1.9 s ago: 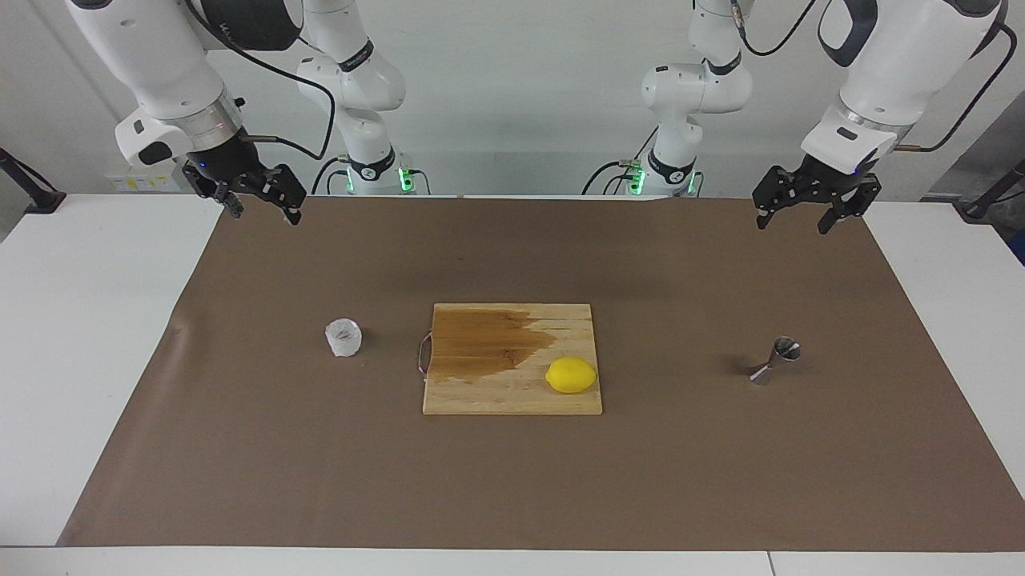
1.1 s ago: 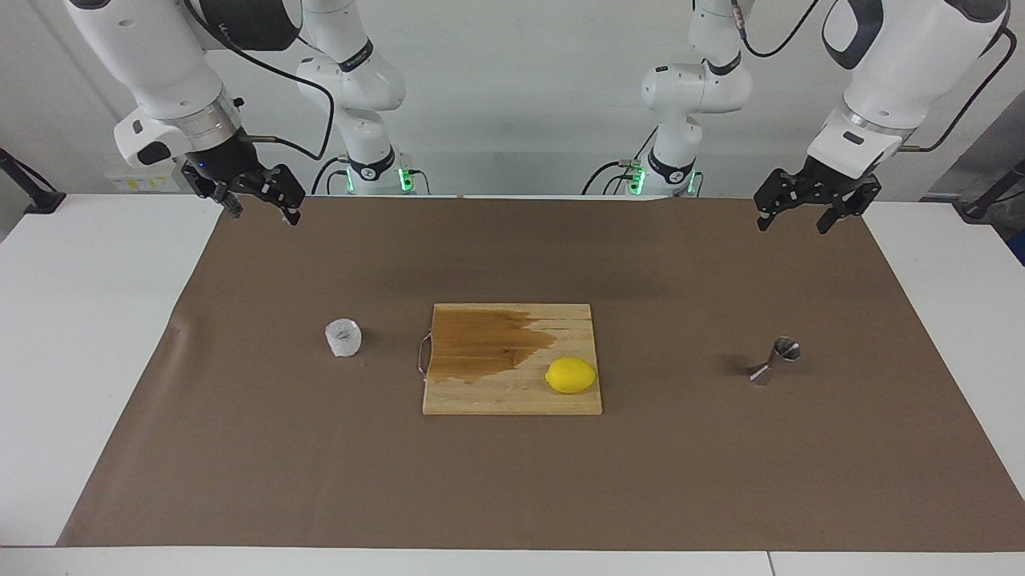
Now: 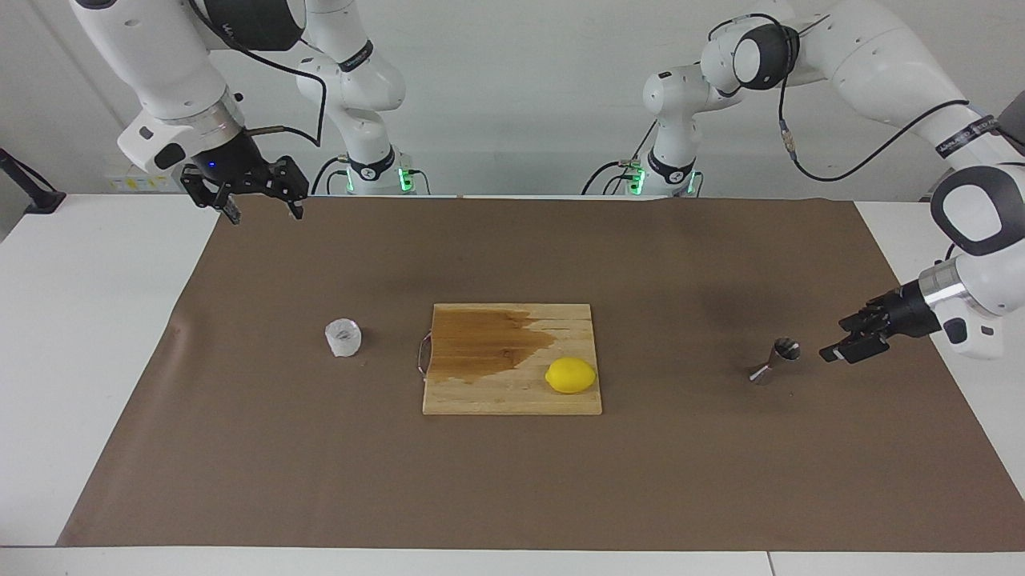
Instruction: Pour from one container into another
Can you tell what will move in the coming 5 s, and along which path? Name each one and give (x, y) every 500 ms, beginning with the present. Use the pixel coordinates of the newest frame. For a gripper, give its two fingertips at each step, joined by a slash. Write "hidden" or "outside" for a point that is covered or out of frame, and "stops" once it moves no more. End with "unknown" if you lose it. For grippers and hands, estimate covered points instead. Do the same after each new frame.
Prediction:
metal jigger: (777, 358) (777, 358) (777, 358) (777, 358) (777, 358) (777, 358) (777, 358) (777, 358) (777, 358) (772, 352) (732, 340)
robot's left gripper: (826, 352)/(845, 325) (857, 393)/(855, 357) (853, 402)/(844, 365) (843, 399)/(821, 361) (812, 398)/(788, 358) (791, 395)/(767, 356) (783, 388)/(759, 349) (771, 381)/(756, 357) (764, 372)/(761, 367) (758, 366)/(755, 361) (710, 351)/(707, 345)

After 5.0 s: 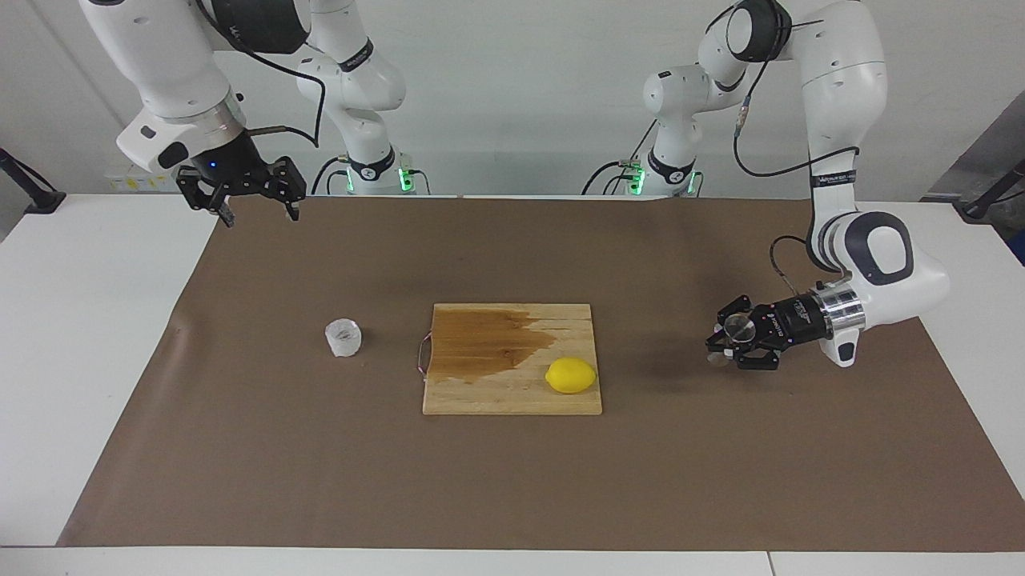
metal jigger: (730, 339) (676, 333) (608, 334) (541, 336) (526, 331) stops
robot's left gripper: (707, 350)/(705, 345) (656, 342)/(654, 336) (587, 345)/(586, 339) (522, 348)/(519, 343) (509, 346)/(507, 341) (504, 344)/(501, 339) (506, 349)/(504, 345) (506, 351)/(503, 345) (520, 362)/(500, 329) (528, 364)/(505, 329) (535, 356)/(516, 323)

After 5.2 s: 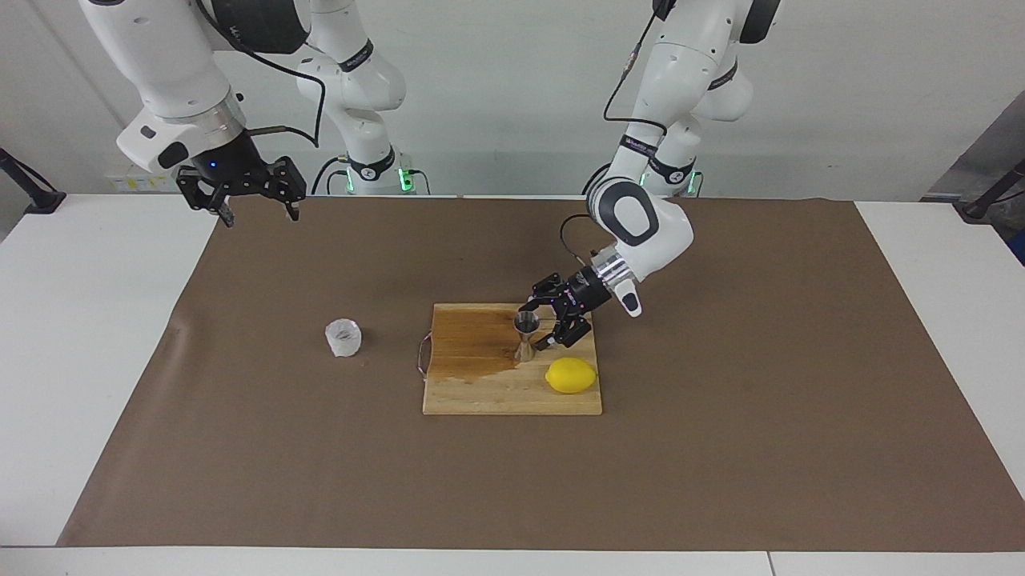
small translucent white cup: (343, 338) (343, 338) (343, 338) (343, 338) (343, 338) (343, 338) (343, 338) (344, 338) (355, 339) (400, 332) (457, 319)
robot's left gripper: (538, 349)/(522, 317) (548, 334)/(540, 307) (564, 330)/(573, 311) (602, 319)/(628, 305) (681, 311)/(719, 304) (768, 292)/(816, 290) (786, 235)/(843, 233) (761, 221)/(818, 221) stops
robot's right gripper: (233, 222)/(293, 216) (231, 223)/(292, 214) (227, 244)/(280, 214) (236, 279)/(269, 238) (269, 332)/(287, 290) (313, 354)/(323, 314) (335, 359)/(341, 320) (350, 356)/(354, 327) (360, 355)/(363, 334) (407, 349)/(411, 326) (458, 339)/(463, 317)

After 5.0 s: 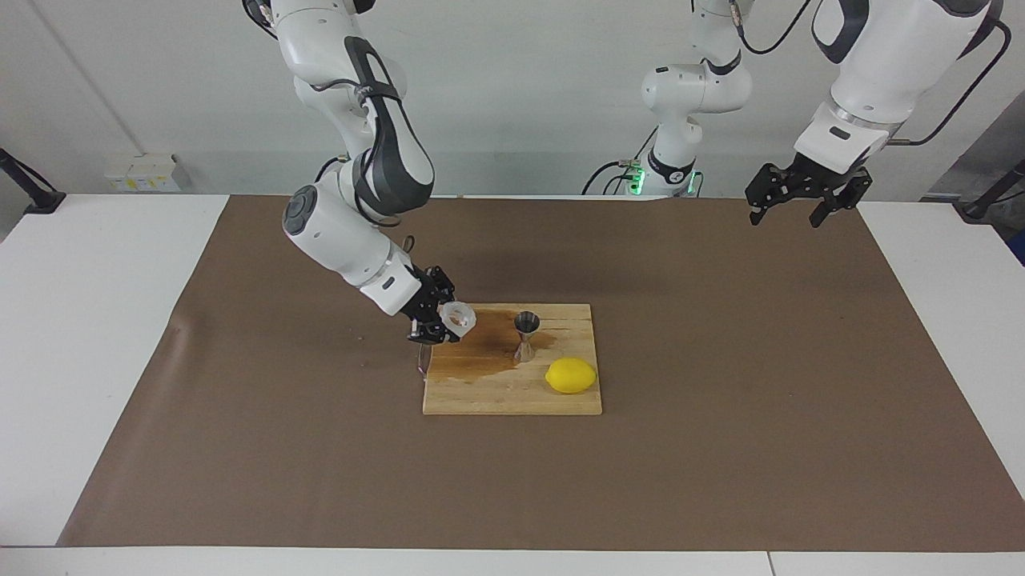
small translucent white cup: (455, 320) (477, 312) (495, 307) (501, 300) (498, 296) (496, 295) (498, 298) (500, 300) stops
robot's right gripper: (456, 340)/(461, 317) (476, 334)/(482, 311) (488, 329)/(493, 308) (494, 321)/(499, 301) (490, 318)/(493, 298) (493, 312)/(495, 293) (493, 314)/(495, 295) (498, 318)/(499, 299) stops

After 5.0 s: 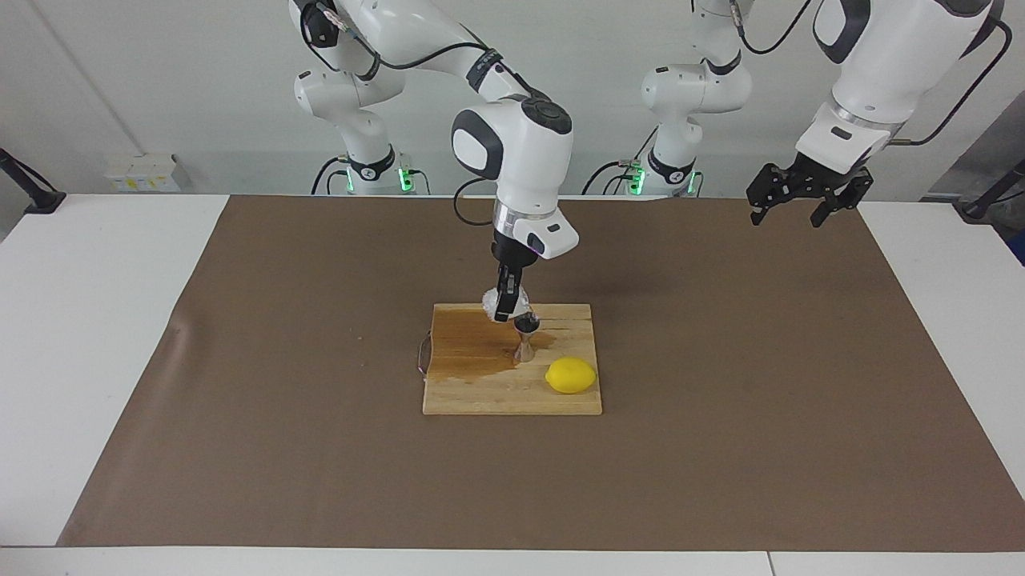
small translucent white cup: (506, 304) (506, 304) (500, 309) (483, 316) (459, 323) (409, 332) (368, 335) (351, 336) stops
robot's right gripper: (500, 320)/(502, 301) (500, 320)/(502, 302) (495, 324)/(498, 305) (494, 330)/(500, 310) (465, 341)/(471, 317) (407, 357)/(413, 332) (348, 351)/(354, 329) (357, 352)/(363, 332) (361, 356)/(367, 336) (347, 362)/(359, 324) (331, 332)/(350, 291)

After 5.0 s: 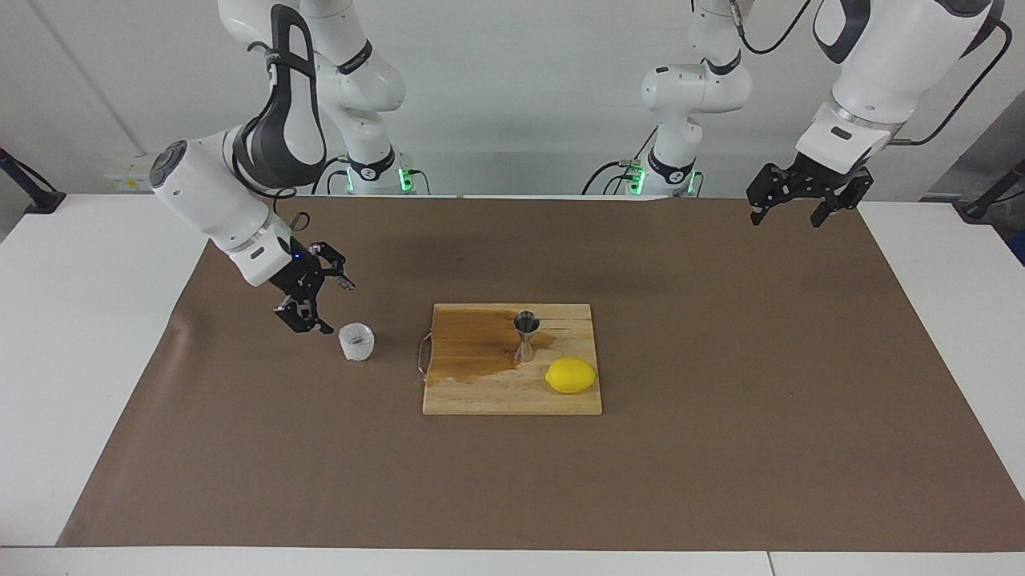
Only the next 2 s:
robot's right gripper: (330, 331)/(350, 291) (338, 318)/(372, 284) (322, 276)/(371, 263) (280, 218)/(337, 217) (279, 209)/(336, 209)

